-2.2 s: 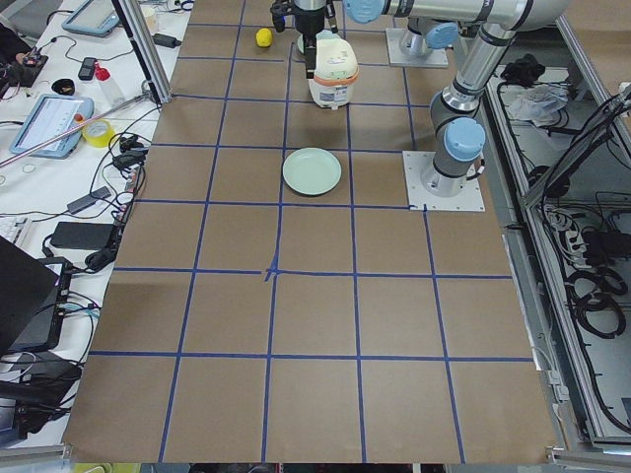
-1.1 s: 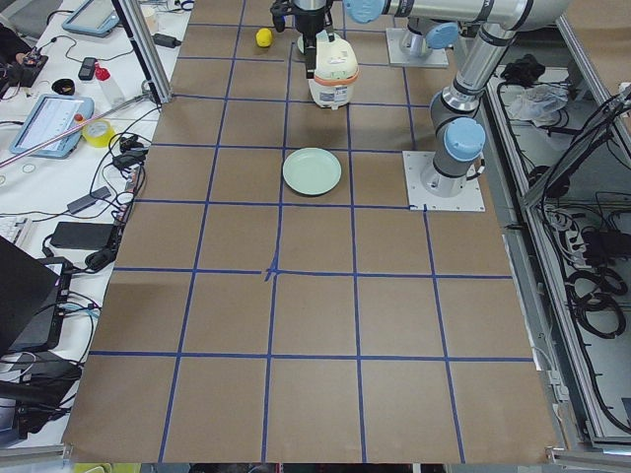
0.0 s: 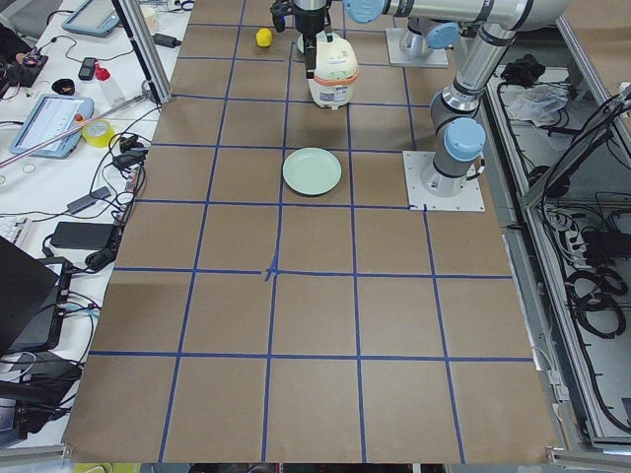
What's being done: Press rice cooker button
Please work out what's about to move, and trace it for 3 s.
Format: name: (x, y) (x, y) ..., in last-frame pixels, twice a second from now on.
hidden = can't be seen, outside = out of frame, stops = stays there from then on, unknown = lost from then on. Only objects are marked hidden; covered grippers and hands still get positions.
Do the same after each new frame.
white rice cooker lid: (334, 57) (338, 49) (340, 43) stops

